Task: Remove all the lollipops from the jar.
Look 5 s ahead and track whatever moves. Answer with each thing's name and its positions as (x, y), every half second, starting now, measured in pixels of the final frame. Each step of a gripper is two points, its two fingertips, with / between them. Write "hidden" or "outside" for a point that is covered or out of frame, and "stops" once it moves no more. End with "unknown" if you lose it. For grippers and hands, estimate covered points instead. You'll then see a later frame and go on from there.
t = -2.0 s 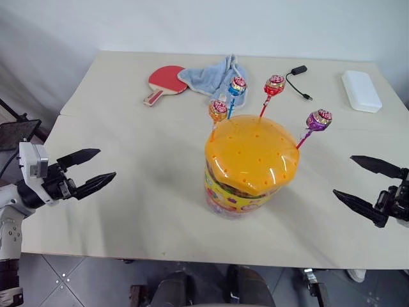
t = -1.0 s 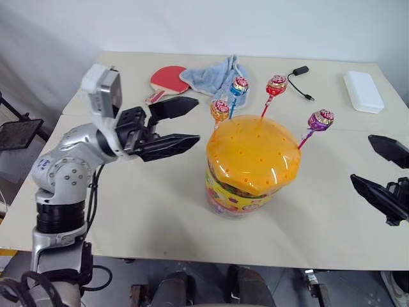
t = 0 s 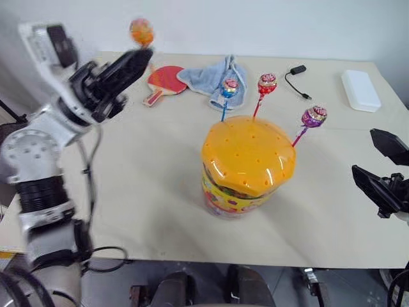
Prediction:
orange lollipop: (144, 42) (110, 185) (105, 183) (110, 180) (110, 180) hidden (105, 182) (105, 182) (106, 181) (109, 179) hidden
blue lollipop: (228, 96) (238, 97) (222, 98) (234, 96) (234, 96) (231, 94) (138, 121) (131, 194) (136, 194) (140, 187) (140, 187)
red lollipop: (265, 92) (273, 93) (258, 94) (270, 92) (270, 92) (267, 91) (261, 94) (260, 94) (259, 95) (266, 94) (266, 94)
purple lollipop: (311, 123) (321, 126) (302, 123) (315, 124) (316, 124) (317, 122) (311, 124) (310, 124) (307, 123) (314, 123) (314, 123)
left gripper: (148, 49)/(153, 52) (112, 182)/(115, 184) (104, 187)/(117, 193) (140, 107)/(141, 136) (222, 100)/(226, 123) (229, 101)/(235, 106) (139, 126)/(141, 128) (127, 194)/(132, 198) (133, 174)/(144, 189) (187, 87)/(184, 122) (259, 87)/(263, 111)
right gripper: (370, 130)/(352, 166) (350, 140)/(335, 180) (348, 146)/(333, 185) (384, 128)/(363, 166) (392, 121)/(369, 163) (382, 124)/(362, 165) (366, 126)/(350, 166) (339, 140)/(328, 179) (348, 143)/(336, 181) (382, 136)/(362, 173) (396, 128)/(372, 168)

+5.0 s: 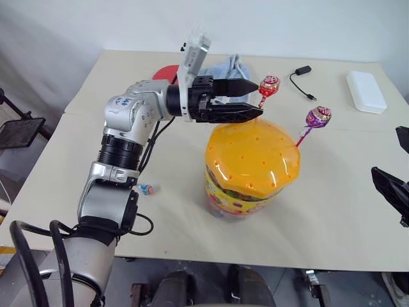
red lollipop: (266, 94) (268, 96) (193, 52) (79, 173) (86, 195) (84, 196) (81, 197) stops
purple lollipop: (314, 123) (318, 125) (315, 123) (316, 123) (313, 123) (312, 124) (310, 124) (321, 126) (366, 155) (365, 170) (364, 186)
left gripper: (259, 87)/(263, 111) (269, 99)/(272, 105) (199, 49)/(202, 52) (82, 174)/(85, 176) (92, 191)/(95, 194) (107, 171)/(109, 184) (122, 152)/(123, 173) (136, 143)/(135, 170) (162, 155)/(157, 185) (151, 156)/(151, 182) (140, 157)/(144, 180)
right gripper: (396, 128)/(372, 168) (374, 133)/(356, 174) (357, 140)/(348, 189) (329, 159)/(336, 217) (321, 161)/(326, 209) (308, 147)/(310, 179) (295, 133)/(294, 149) (301, 125)/(299, 129) (357, 154)/(354, 156) (360, 147)/(352, 162) (364, 140)/(350, 167)

